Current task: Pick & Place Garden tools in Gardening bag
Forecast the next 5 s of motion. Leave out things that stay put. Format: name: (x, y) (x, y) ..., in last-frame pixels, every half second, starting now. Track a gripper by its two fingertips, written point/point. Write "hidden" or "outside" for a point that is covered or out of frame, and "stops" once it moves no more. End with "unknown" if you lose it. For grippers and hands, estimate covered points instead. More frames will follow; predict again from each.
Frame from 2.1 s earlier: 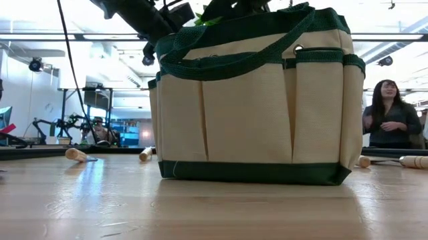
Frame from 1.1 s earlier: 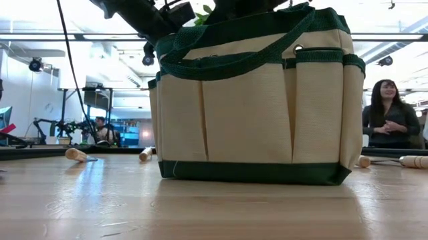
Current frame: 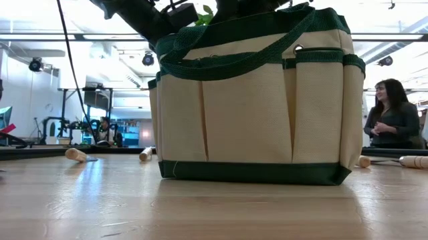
green spray bottle: hidden hidden hidden hidden (236, 33) (247, 14) (263, 7) (267, 2) (270, 5) (273, 8) (276, 11)
robot's left gripper: (197, 67)/(201, 69) (194, 66)/(203, 73) (180, 60)/(187, 68) (160, 69)/(167, 77) (148, 75)/(156, 82) stops
robot's right gripper: (204, 41)/(206, 42) (205, 43)/(207, 44) (209, 42)/(210, 43) (215, 32)/(217, 33) (229, 12)/(230, 13) outside outside outside outside outside outside

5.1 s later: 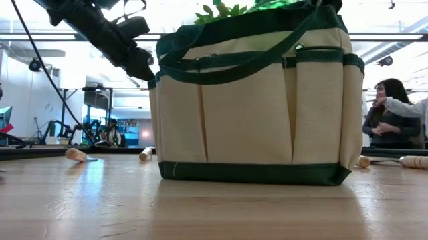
beige and green gardening bag: (257, 97) (260, 97) (263, 97) (269, 97) (276, 96) (281, 96) stops
green spray bottle: (276, 12) (278, 23) (280, 34) hidden hidden hidden hidden hidden hidden hidden hidden
robot's left gripper: (148, 75)/(156, 81) (148, 75)/(156, 81) (148, 74)/(156, 81) (148, 74)/(156, 81) (148, 74)/(156, 81) (148, 74)/(156, 81) (148, 74)/(157, 80) (148, 76)/(157, 81) (125, 103)/(140, 103) (127, 108)/(143, 106) (126, 125)/(142, 123)
robot's right gripper: outside outside (287, 6)/(286, 10) (289, 25)/(288, 29) (290, 52)/(289, 56) (294, 55)/(293, 63) (303, 2)/(299, 17) outside/(301, 1) (294, 8)/(295, 13) (291, 11)/(292, 17) (292, 11)/(292, 16)

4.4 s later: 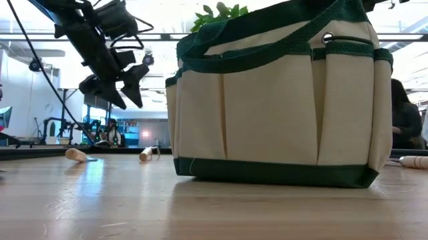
wooden-handled hand rake: (148, 153) (148, 153) (148, 153) (148, 153) (149, 153) (149, 153) (150, 153) (150, 153) (139, 153) (139, 153) (156, 132)
robot's left gripper: (126, 107)/(141, 105) (127, 121)/(142, 118) (139, 138)/(153, 135) (140, 149)/(154, 141) (139, 152)/(153, 145) (148, 157)/(162, 149) (150, 158)/(163, 149) (151, 157)/(159, 152) (153, 157)/(156, 155) (153, 156)/(156, 154) (166, 142)/(168, 140)
robot's right gripper: (291, 11)/(292, 17) (292, 11)/(292, 16) (292, 11)/(293, 17) (293, 19)/(294, 24) stops

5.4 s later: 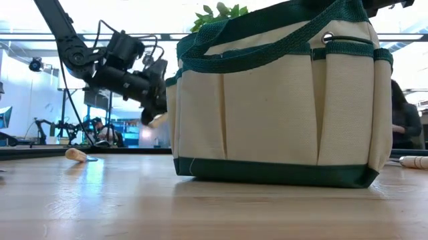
wooden-handled hand rake: (170, 115) hidden hidden hidden hidden (175, 15) (169, 12) (178, 12) (209, 18) (211, 15) (213, 11)
robot's left gripper: (188, 109)/(189, 106) (201, 63)/(201, 59) (203, 45)/(204, 42) (201, 30)/(203, 27) (203, 20)/(204, 17) outside outside (199, 2)/outside (213, 24)/(216, 22) (212, 23)/(215, 21) (217, 14)/(220, 11)
robot's right gripper: (293, 20)/(294, 24) (293, 19)/(294, 24) (292, 20)/(293, 24) (288, 22)/(289, 26) (288, 23)/(289, 27) (288, 23)/(289, 27) (287, 24)/(288, 28) (276, 2)/(277, 7) outside outside/(236, 1) outside/(229, 7)

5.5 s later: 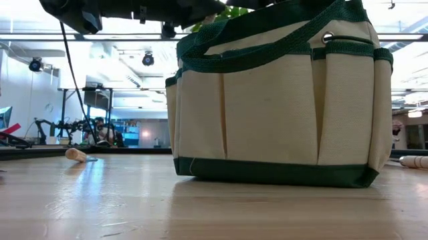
wooden-handled hand rake: (215, 8) (216, 9) (217, 10) hidden hidden hidden (230, 6) (261, 1) hidden hidden hidden
robot's left gripper: (220, 9)/(223, 6) (220, 10)/(223, 7) (221, 12)/(225, 9) (225, 17)/(231, 12) (223, 23)/(233, 16) (222, 25)/(232, 19) (206, 24)/(213, 17) (179, 33)/(184, 24) (170, 28)/(173, 17) stops
robot's right gripper: (217, 1)/(225, 9) (218, 3)/(219, 3) (218, 4)/(218, 4) (218, 5)/(218, 5) (218, 6)/(219, 6) (218, 6)/(219, 6) (227, 0)/(228, 1) outside outside outside outside

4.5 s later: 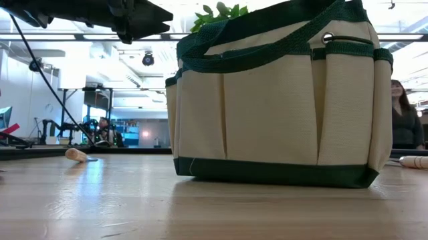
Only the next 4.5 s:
beige and green gardening bag: (281, 96) (281, 96) (281, 96) (281, 96) (283, 95) (287, 95) (300, 96) (300, 94) (286, 93) (291, 96)
wooden-handled hand rake: hidden hidden (370, 7) (371, 13) (374, 21) hidden hidden hidden hidden hidden
robot's right gripper: outside outside outside outside outside (358, 20)/(358, 21) (359, 46)/(359, 47) (356, 39)/(355, 45) (342, 2)/(339, 30) (355, 37)/(353, 59)

